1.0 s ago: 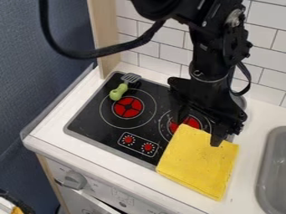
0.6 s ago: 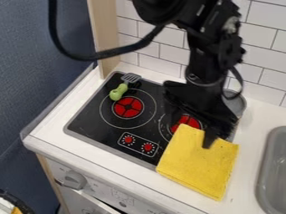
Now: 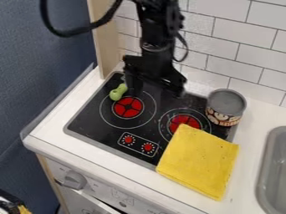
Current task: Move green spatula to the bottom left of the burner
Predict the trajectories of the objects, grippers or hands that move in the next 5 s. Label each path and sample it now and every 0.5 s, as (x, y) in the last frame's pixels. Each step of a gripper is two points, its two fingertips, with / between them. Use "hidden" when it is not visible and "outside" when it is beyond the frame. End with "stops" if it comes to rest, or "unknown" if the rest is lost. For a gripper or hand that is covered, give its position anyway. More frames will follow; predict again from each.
green-handled spatula: (125, 86) (125, 86) (125, 86) (124, 86) (123, 85) (124, 83) (116, 93) (105, 106) (99, 116) (97, 121) (96, 126)
black robot gripper: (134, 95)/(165, 106) (113, 88)/(141, 93) (107, 91)/(133, 95) (106, 96)/(130, 102) (112, 101)/(126, 103) (114, 99)/(130, 100) (109, 110)/(125, 108) (102, 124)/(117, 118) (97, 134)/(114, 126) (95, 139)/(118, 131) (92, 143)/(121, 135)

